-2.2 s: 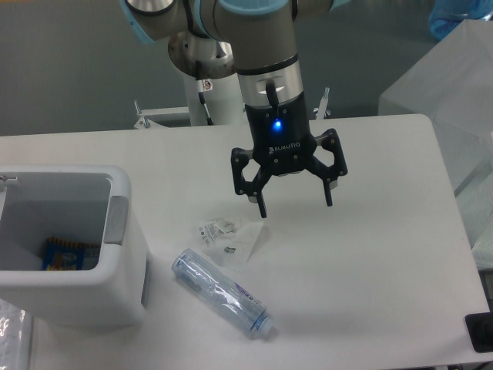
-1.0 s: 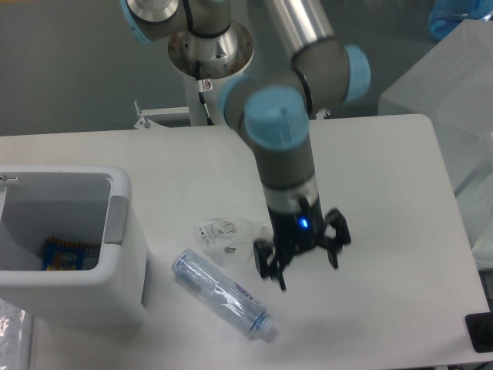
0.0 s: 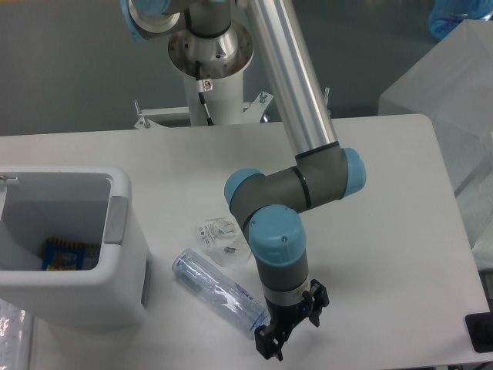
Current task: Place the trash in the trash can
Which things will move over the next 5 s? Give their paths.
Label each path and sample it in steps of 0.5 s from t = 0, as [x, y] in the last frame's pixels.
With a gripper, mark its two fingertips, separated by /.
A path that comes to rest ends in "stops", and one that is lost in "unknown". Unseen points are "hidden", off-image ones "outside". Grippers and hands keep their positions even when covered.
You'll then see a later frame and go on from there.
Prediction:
clear plastic bottle: [223, 294] [223, 294] [223, 294] [223, 294] [222, 294] [221, 292] [225, 291] [233, 290] [261, 293] [264, 272] [209, 235]
gripper: [316, 328]/[283, 360] [302, 329]/[269, 360] [295, 326]/[265, 355] [287, 329]/[264, 351] [282, 330]/[264, 347] [277, 330]/[263, 342] [275, 331]/[265, 340] [295, 332]/[285, 342] [339, 337]/[328, 349] [354, 297]/[339, 309] [321, 229]/[301, 239]

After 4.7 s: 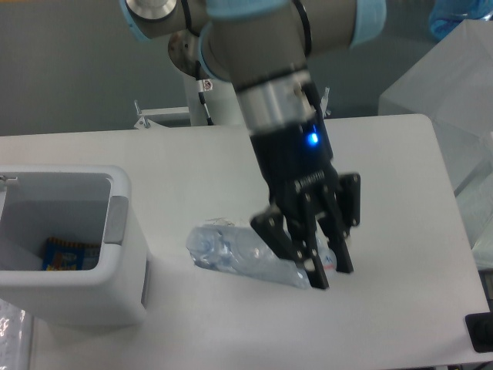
clear plastic bottle: [258, 256] [169, 218] [85, 202] [43, 212] [35, 228] [37, 219] [61, 242] [71, 258] stops
gripper: [340, 271]/[323, 283] [260, 207]/[236, 215] [104, 223]/[73, 227] [58, 236]/[28, 239] [55, 263]/[24, 266] [56, 243]/[24, 246] [61, 241]/[22, 244] [71, 240]/[21, 244] [212, 220]/[152, 238] [292, 225]/[247, 252] [300, 227]/[265, 253]

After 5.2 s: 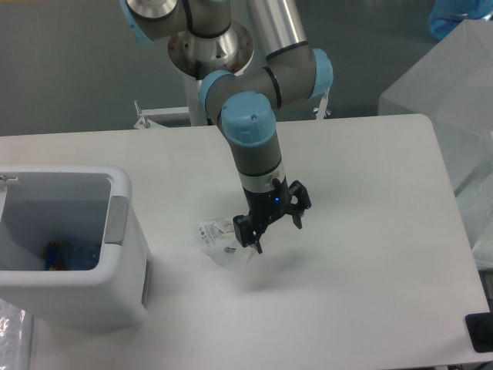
white plastic wrapper: [230, 241] [230, 241] [230, 241] [230, 241] [229, 241] [226, 241] [228, 244] [241, 245] [251, 234] [199, 213] [114, 211]
gripper: [297, 227]/[262, 250] [297, 229]/[256, 240] [292, 227]/[251, 221] [272, 221]/[237, 205] [264, 233]/[231, 215] [250, 231]/[232, 220] [242, 227]/[241, 226] [258, 229]/[257, 228] [274, 221]/[272, 221] [223, 192]/[220, 193] [135, 201]/[130, 200]

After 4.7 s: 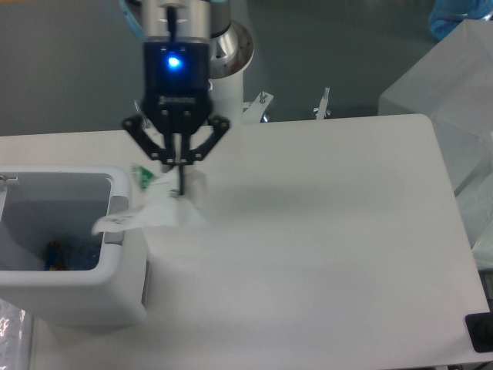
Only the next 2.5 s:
white plastic wrapper: [158, 202] [79, 219] [49, 232] [48, 236] stops
gripper: [175, 192]/[172, 192] [103, 208]/[98, 207] [77, 219]/[62, 216] [94, 214]/[39, 200] [165, 228]/[100, 222] [310, 251]/[249, 248]

